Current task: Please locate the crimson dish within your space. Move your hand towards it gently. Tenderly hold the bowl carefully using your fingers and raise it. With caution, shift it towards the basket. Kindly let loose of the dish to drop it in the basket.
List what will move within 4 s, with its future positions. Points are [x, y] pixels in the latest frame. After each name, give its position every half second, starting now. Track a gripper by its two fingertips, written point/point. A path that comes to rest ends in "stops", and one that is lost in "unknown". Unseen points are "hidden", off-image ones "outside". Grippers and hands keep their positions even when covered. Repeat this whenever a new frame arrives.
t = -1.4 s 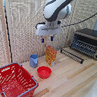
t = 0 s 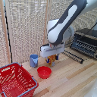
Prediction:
red bowl: [44, 72] [44, 72] [44, 72] [44, 72] [43, 65] [41, 59] [35, 50] [24, 46] [13, 54]
gripper: [57, 58]/[49, 60] [57, 66]/[49, 69] [56, 70]/[48, 73] [53, 73]/[50, 74] [50, 70]/[50, 70] [48, 59]/[48, 59] [42, 49]/[42, 49] [32, 43]/[31, 43] [21, 51]/[21, 51]

